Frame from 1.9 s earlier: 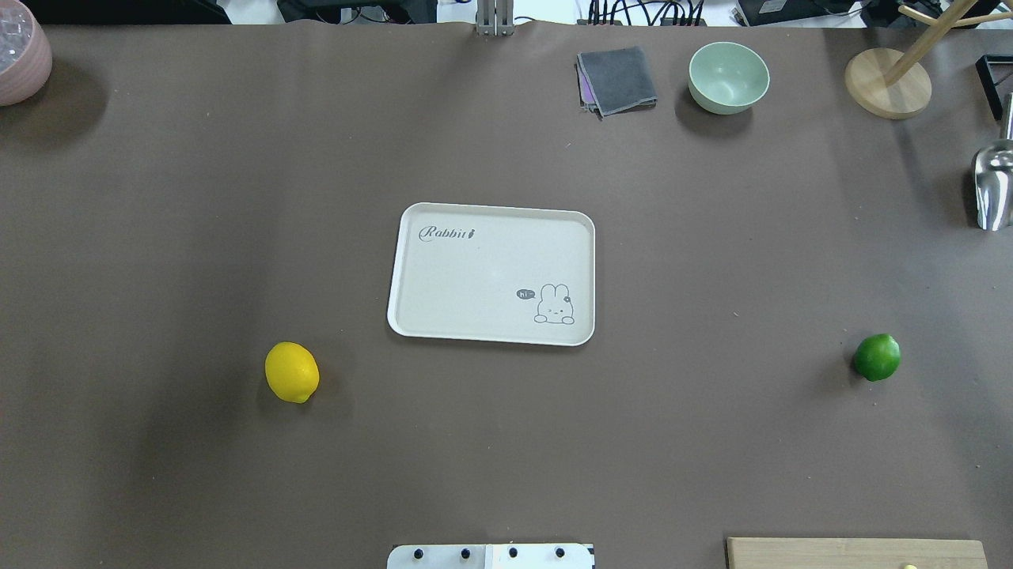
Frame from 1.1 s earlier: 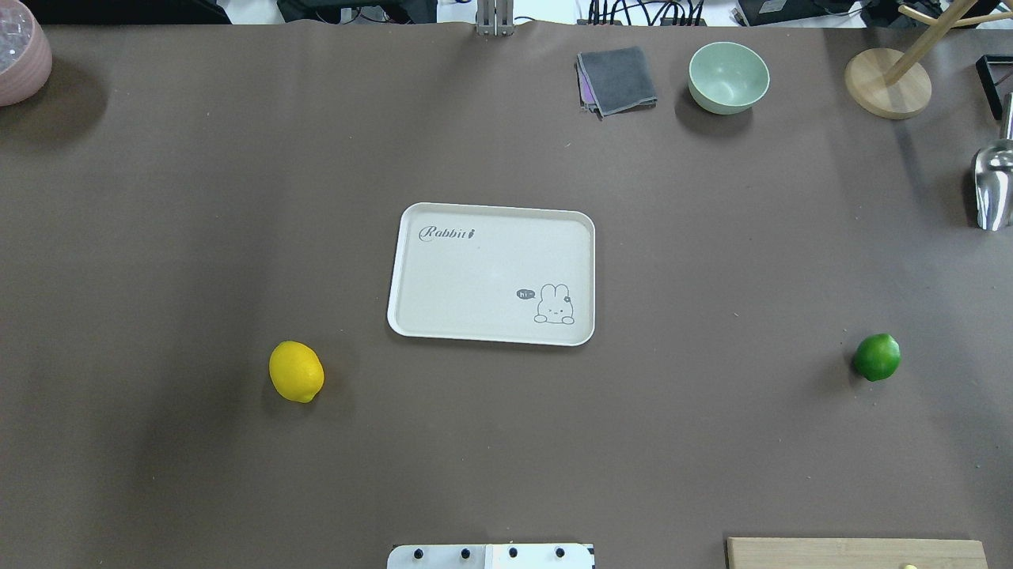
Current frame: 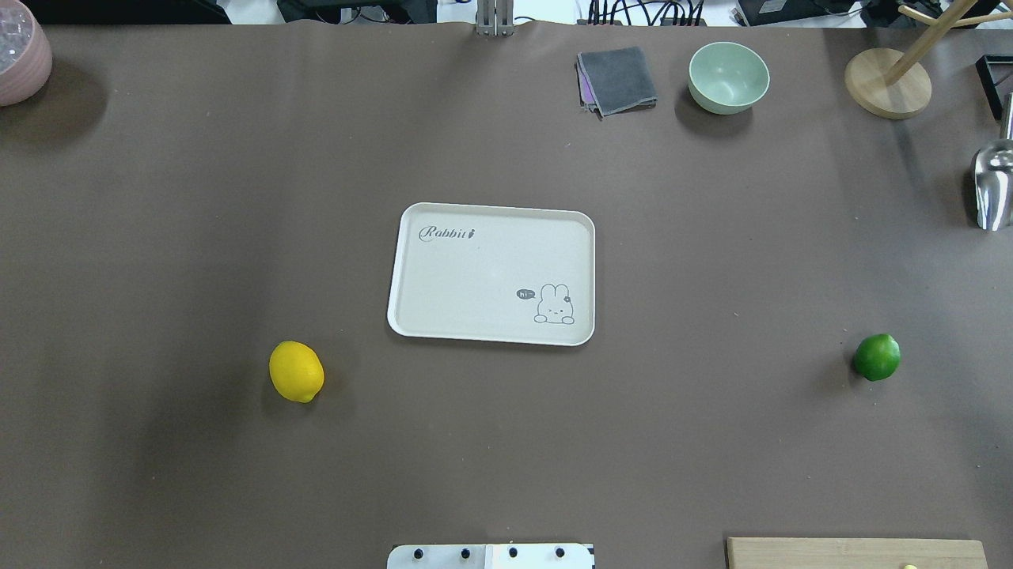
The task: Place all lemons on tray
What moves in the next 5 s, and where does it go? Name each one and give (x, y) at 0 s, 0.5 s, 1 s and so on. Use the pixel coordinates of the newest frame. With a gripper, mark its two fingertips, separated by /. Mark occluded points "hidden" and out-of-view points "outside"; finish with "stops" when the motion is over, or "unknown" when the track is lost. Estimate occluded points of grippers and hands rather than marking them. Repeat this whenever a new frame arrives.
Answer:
robot's left gripper: outside outside outside outside outside outside outside/(32, 195) (19, 226)/(74, 204) (38, 228)/(93, 207) (43, 224)/(98, 205) (49, 221)/(104, 202)
robot's right gripper: outside outside outside outside (1007, 263)/outside (924, 271)/(984, 277) (859, 293)/(919, 301) (850, 317)/(910, 325) (849, 345)/(910, 352) (840, 358)/(897, 365) (837, 350)/(873, 355)

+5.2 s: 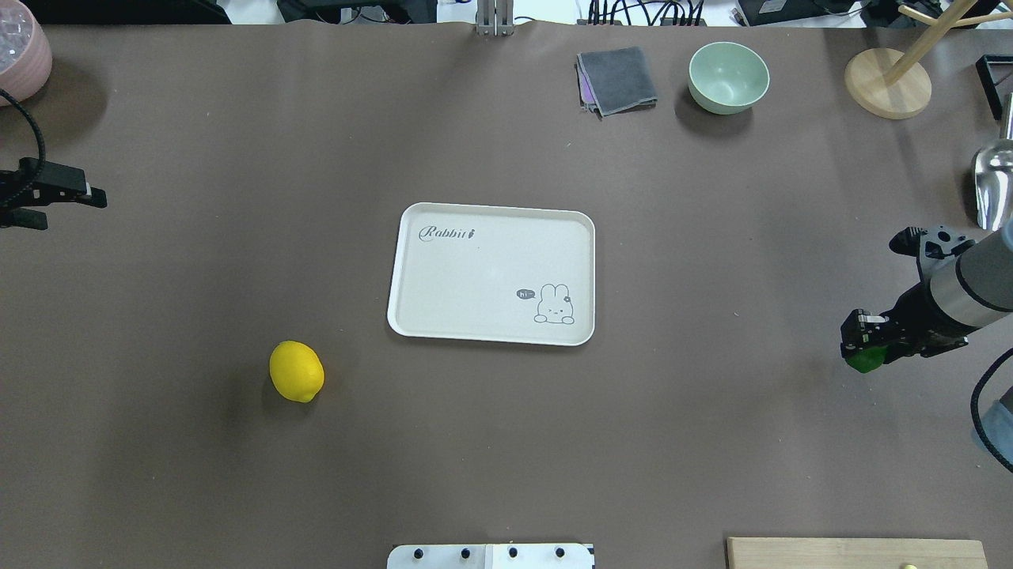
yellow lemon: (296, 371) (296, 371) (296, 371) (296, 371) (296, 371) (292, 374) (312, 368) (343, 340) (417, 291) stops
green lime: (866, 349) (794, 307) (719, 274) (653, 259) (600, 255) (580, 264) (560, 267) (544, 262) (532, 254) stops
robot's left gripper: (52, 222)/(107, 203) (109, 255)/(164, 232) (170, 303)/(227, 275) (236, 344)/(291, 316) (258, 365)/(312, 340) (265, 381)/(317, 358) (293, 375)/(333, 358) (347, 323)/(386, 303) (398, 296)/(436, 277) (413, 290)/(449, 272) (393, 260)/(444, 233)
robot's right gripper: (827, 342)/(862, 347) (764, 306)/(797, 309) (695, 277)/(728, 280) (631, 263)/(664, 267) (577, 258)/(610, 262) (560, 268)/(593, 271) (540, 271)/(573, 273) (517, 263)/(550, 266) (511, 259)/(544, 262) (498, 239)/(553, 245) (552, 197)/(607, 207)

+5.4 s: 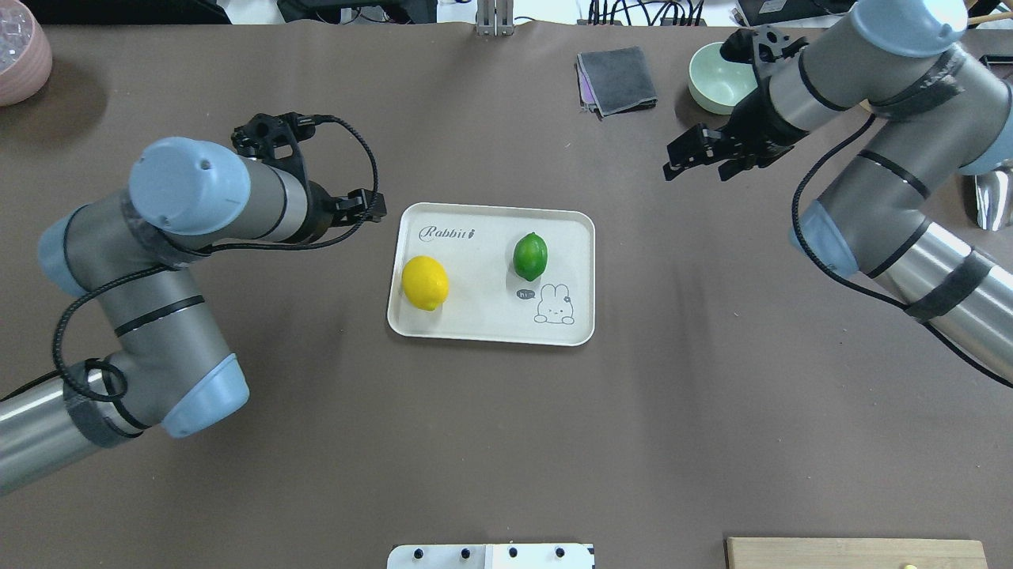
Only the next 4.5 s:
robot's left gripper: (311, 226)/(369, 213) (183, 220)/(243, 219) outside/(59, 265) outside outside outside outside outside stops
robot's right gripper: (665, 176)/(716, 176) (776, 177)/(822, 175) (933, 198)/(979, 185) outside outside outside outside stops

